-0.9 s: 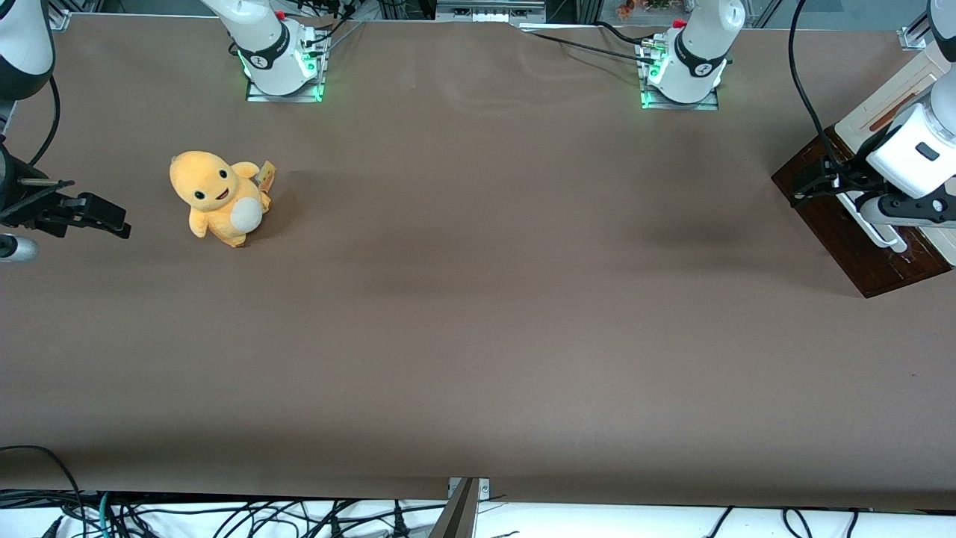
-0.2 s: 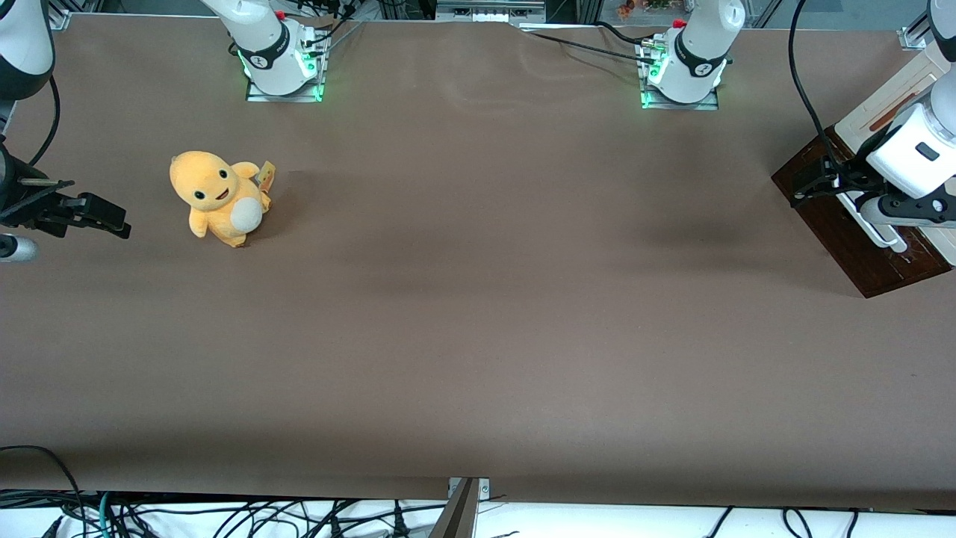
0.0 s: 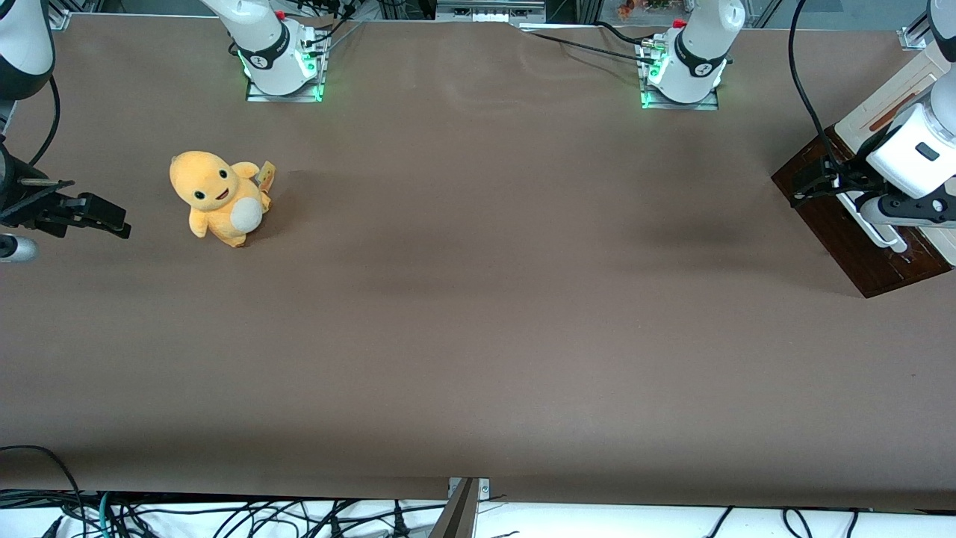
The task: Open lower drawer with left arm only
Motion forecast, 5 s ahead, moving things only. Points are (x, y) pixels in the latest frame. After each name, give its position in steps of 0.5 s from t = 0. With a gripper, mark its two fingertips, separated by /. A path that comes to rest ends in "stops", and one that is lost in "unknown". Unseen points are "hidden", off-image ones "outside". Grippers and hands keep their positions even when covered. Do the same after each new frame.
dark wooden lower drawer with white handle: (893, 211) (893, 211) (893, 211) (893, 211) (893, 211) (893, 211) (893, 211) (893, 211) (889, 211) (879, 213) (869, 214)
gripper: (792, 203)/(853, 206) (791, 203)/(852, 207) (791, 203)/(851, 207) (788, 221)/(844, 218) (793, 246)/(847, 238) (835, 235)/(889, 225) (842, 229)/(890, 223) (854, 226)/(884, 222) (867, 224)/(879, 223) (851, 233)/(862, 232) (833, 240)/(844, 239)

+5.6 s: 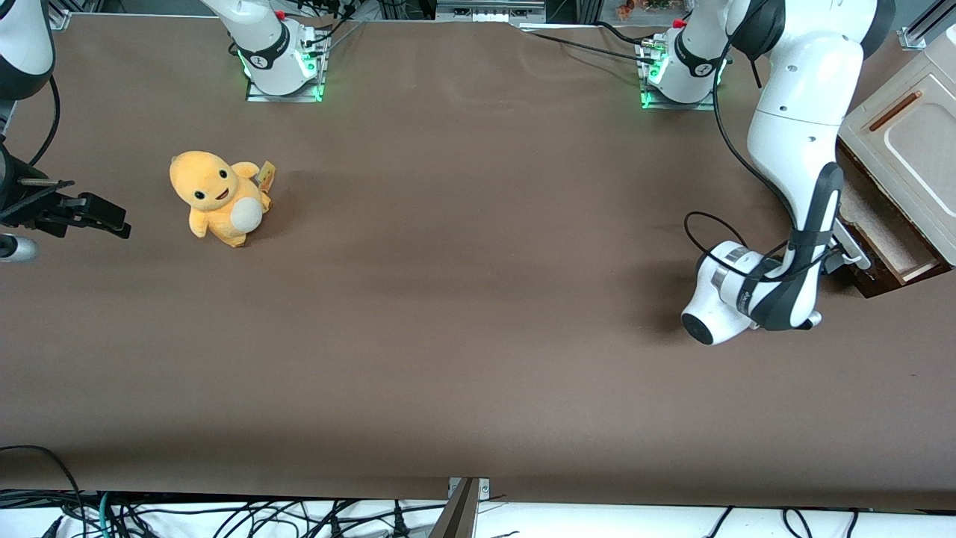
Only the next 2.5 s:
gripper: (807, 250)/(840, 246) (777, 272)/(826, 256) (797, 290)/(841, 265) (843, 302)/(891, 288) (827, 249)/(885, 246) (801, 200)/(862, 199)

